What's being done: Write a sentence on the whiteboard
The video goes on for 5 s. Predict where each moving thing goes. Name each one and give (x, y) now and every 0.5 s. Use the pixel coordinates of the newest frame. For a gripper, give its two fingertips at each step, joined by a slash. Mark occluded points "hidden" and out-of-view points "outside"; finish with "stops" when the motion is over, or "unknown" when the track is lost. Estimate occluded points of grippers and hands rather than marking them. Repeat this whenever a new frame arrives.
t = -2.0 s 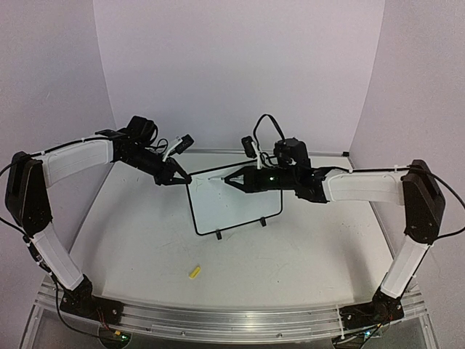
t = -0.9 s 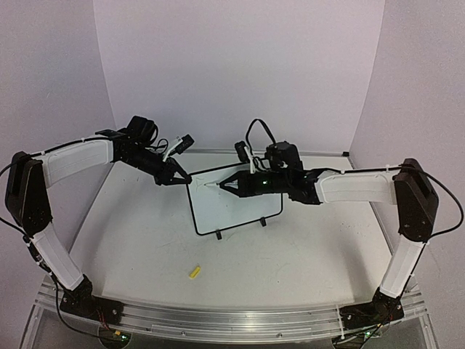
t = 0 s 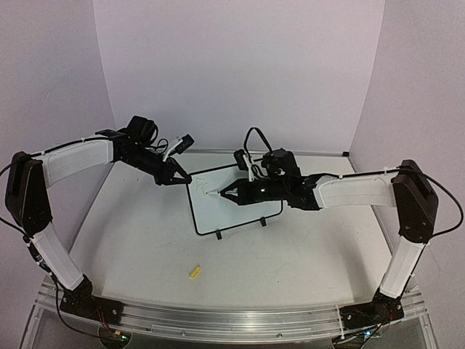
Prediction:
white marker with yellow tip: (222, 193) (222, 187) (222, 186) (224, 188) (226, 189) (229, 182) (229, 183) (228, 186) (228, 186) (228, 183) (228, 181)
right gripper: (220, 195)/(220, 191) (220, 189)/(220, 185) (220, 188)/(220, 185) (221, 190)/(221, 187) (223, 191)/(223, 188) (226, 184)/(226, 180) (226, 186)/(226, 182) (226, 188)/(226, 184) (226, 188)/(226, 184) (226, 185)/(226, 182) (225, 183)/(225, 179)

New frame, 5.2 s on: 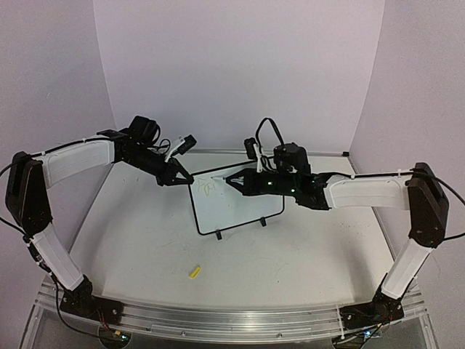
white marker with yellow tip: (228, 180) (230, 182) (232, 184) (233, 183) (235, 182) (235, 179) (235, 177) (234, 181) (236, 188) (238, 184) (240, 178)
right gripper: (225, 182)/(225, 178) (227, 184)/(227, 180) (229, 186)/(229, 182) (231, 185)/(231, 181) (233, 184)/(233, 180) (233, 182)/(233, 178) (232, 179)/(232, 175) (231, 183)/(231, 179) (234, 191)/(234, 187) (236, 186)/(236, 182) (237, 180)/(237, 177)

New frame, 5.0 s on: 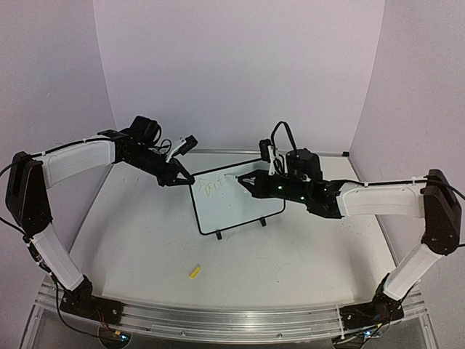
white marker with yellow tip: (240, 178) (238, 178) (240, 185) (240, 188) (240, 187) (241, 184) (245, 181) (248, 183) (252, 184) stops
right gripper: (238, 180)/(238, 177) (236, 180)/(236, 176) (237, 188)/(237, 184) (238, 190)/(238, 186) (238, 189)/(238, 185) (239, 186)/(239, 182) (243, 183)/(243, 180) (246, 185)/(246, 182) (250, 186)/(250, 183) stops

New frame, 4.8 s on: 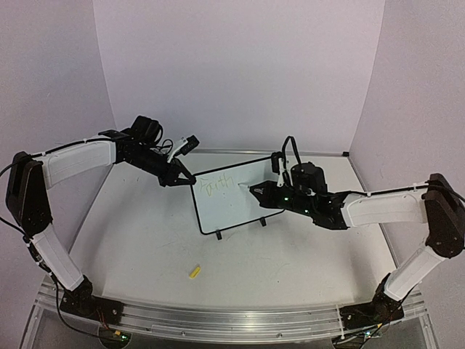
white marker with yellow tip: (251, 188) (251, 186) (251, 187) (252, 188) (256, 186) (260, 184) stops
right gripper: (249, 190)/(249, 187) (248, 188)/(248, 185) (249, 189)/(249, 186) (250, 190)/(250, 187) (254, 188)/(254, 185) (258, 186)/(258, 183) stops

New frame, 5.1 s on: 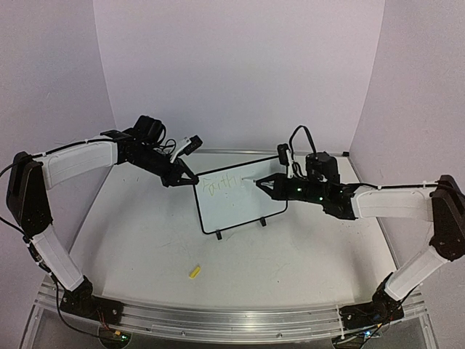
white marker with yellow tip: (258, 182) (257, 178) (256, 178) (258, 179) (258, 181) (258, 182) (258, 185) (257, 182) (258, 179) (261, 177) (265, 175)
right gripper: (256, 184)/(256, 181) (254, 180)/(254, 177) (253, 180)/(253, 176) (256, 181)/(256, 177) (256, 183)/(256, 180) (256, 184)/(256, 180) (256, 187)/(256, 184) (255, 185)/(255, 182) (256, 181)/(256, 178) (259, 179)/(259, 176) (262, 177)/(263, 174)

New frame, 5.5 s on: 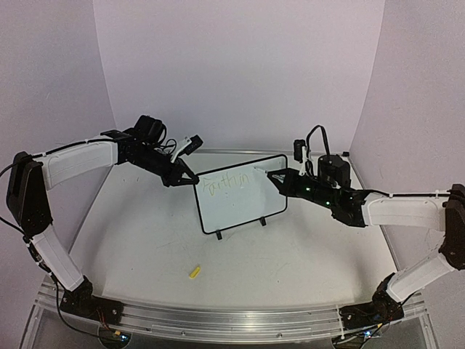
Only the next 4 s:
white marker with yellow tip: (269, 173) (268, 176) (268, 177) (271, 176) (275, 176) (274, 176) (273, 177) (272, 185) (275, 181)
right gripper: (267, 175)/(267, 172) (266, 178)/(267, 175) (266, 179)/(267, 175) (269, 178)/(270, 175) (272, 178)/(273, 175) (272, 178)/(273, 175) (270, 179)/(271, 176) (269, 188)/(270, 184) (273, 183)/(274, 181)

